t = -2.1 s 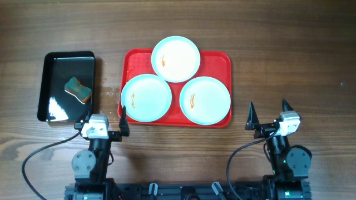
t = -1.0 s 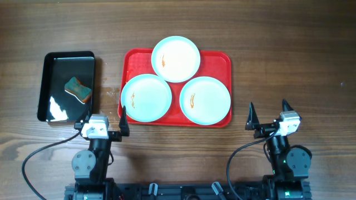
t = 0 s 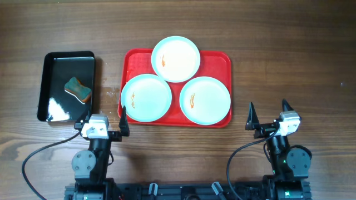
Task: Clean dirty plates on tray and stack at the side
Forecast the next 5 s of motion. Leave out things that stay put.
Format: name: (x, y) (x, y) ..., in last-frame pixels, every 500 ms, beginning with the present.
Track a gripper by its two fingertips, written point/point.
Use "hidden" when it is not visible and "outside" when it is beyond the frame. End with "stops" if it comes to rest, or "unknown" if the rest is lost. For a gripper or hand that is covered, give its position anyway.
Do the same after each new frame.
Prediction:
robot's left gripper: (91, 105)/(123, 108) (92, 105)/(123, 108) (91, 105)/(123, 108) (91, 105)/(123, 108) (91, 105)/(123, 108) (91, 105)/(123, 108) (91, 105)/(123, 108) (91, 105)/(123, 108) (105, 103)/(135, 112) (141, 122)/(160, 154) (100, 83)/(133, 95)

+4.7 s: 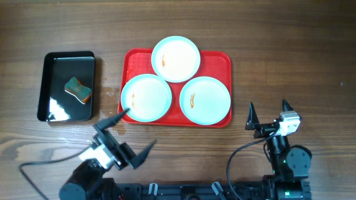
green and orange sponge: (78, 90) hidden (78, 90) (78, 91) (79, 91) (79, 92) (79, 92) (79, 92) (65, 77) (55, 64) (59, 66)
robot's left gripper: (127, 111)/(153, 141) (102, 69)/(133, 76) (69, 76)/(92, 59) (69, 96)/(86, 80) (73, 96)/(87, 83) (80, 90)/(81, 89) (72, 102)/(90, 85) (81, 93)/(81, 93) (54, 64)/(54, 64) (58, 73)/(58, 73) (44, 54)/(44, 54)

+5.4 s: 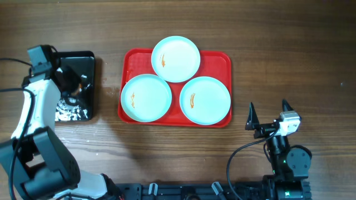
green and orange sponge: (75, 83) (32, 33) (46, 41) (54, 45) (67, 59) (75, 66) (75, 67) (77, 70) (84, 72) (112, 81) (144, 91)
robot's left gripper: (70, 82)/(71, 81) (35, 42)/(35, 42) (65, 63)/(66, 63) (57, 50)/(57, 50) (72, 63)/(72, 62) (75, 68)/(75, 67) (76, 70)/(76, 70) (76, 71)/(77, 71) (83, 75)/(83, 75) (126, 84)/(126, 84) (146, 92)/(146, 92)
robot's right gripper: (252, 103)/(282, 100) (252, 103)/(282, 100) (252, 103)/(282, 100) (243, 106)/(257, 104) (243, 92)/(256, 91) (196, 71)/(219, 68) (164, 88)/(174, 86) (165, 92)/(173, 90) (167, 93)/(171, 93) (169, 95)/(171, 94) (170, 95)/(171, 95)

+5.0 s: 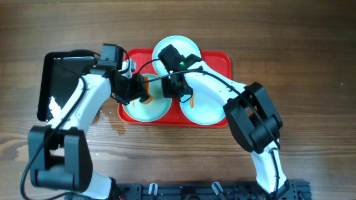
green and orange sponge: (144, 91) (146, 94) (138, 94) (133, 94) (139, 95) (135, 97) (127, 86) (124, 77) (121, 76) (119, 77) (118, 77)
light blue plate: (146, 98) (146, 98) (146, 98) (146, 98) (146, 98) (146, 98) (148, 95) (160, 82) (171, 65) (164, 65) (163, 68)
robot's left gripper: (146, 92)/(146, 92) (148, 96)/(148, 96) (135, 100)/(135, 100) (130, 88)/(130, 88) (147, 93)/(147, 93) (128, 101)/(128, 101) (128, 79)/(128, 78) (123, 77)/(123, 77) stops
robot's right gripper: (170, 95)/(171, 95) (170, 95)/(171, 95) (170, 95)/(170, 95) (170, 95)/(170, 95) (170, 95)/(170, 95) (170, 96)/(170, 96) (172, 97)/(172, 97) (190, 72)/(190, 72) (197, 61)/(197, 61) (185, 64)/(186, 64) (179, 70)/(179, 70)

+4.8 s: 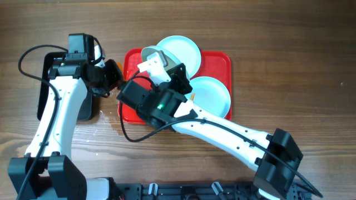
light blue plate: (163, 66) (164, 72) (164, 81) (235, 51) (272, 67) (266, 75) stops
light blue plate: (176, 59) (176, 59) (176, 59) (176, 59) (176, 59) (176, 59) (176, 59) (176, 59) (176, 59) (157, 72) (149, 85)
robot's right gripper: (183, 65)/(183, 65) (186, 75)/(186, 75) (186, 77)/(186, 76) (266, 52)/(266, 52) (291, 83)/(294, 85) (255, 66)/(267, 75) (192, 55)/(215, 54) (197, 55)/(206, 55) (193, 61)/(200, 61) (184, 68)/(185, 68) (174, 85)/(174, 85)

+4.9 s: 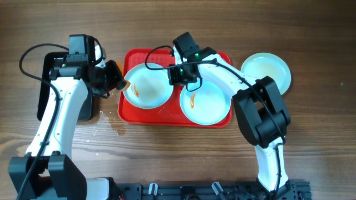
green and orange sponge: (120, 77) (139, 84) (152, 86) (145, 86) (142, 84) (149, 81) (141, 84) (130, 82) (137, 77) stops
light blue plate: (148, 86) (154, 85) (152, 86) (152, 87) (151, 87) (151, 87) (152, 87) (152, 86) (169, 55) (185, 40) (193, 40)
robot's left gripper: (121, 79)/(121, 79) (140, 86)/(140, 86) (154, 87)/(154, 87) (151, 88)/(151, 88) (134, 86)/(134, 86) (151, 80)/(151, 80) (138, 85)/(138, 85) (124, 77)/(124, 77) (137, 77)/(137, 77) stops
robot's right gripper: (171, 82)/(172, 82) (178, 84)/(178, 84) (176, 85)/(176, 85) (175, 86)/(175, 86) (175, 86)/(175, 86) (175, 86)/(175, 86) (175, 85)/(176, 85) (176, 83)/(176, 83) (196, 47)/(196, 47) (204, 37)/(204, 37) (210, 33)/(210, 33)

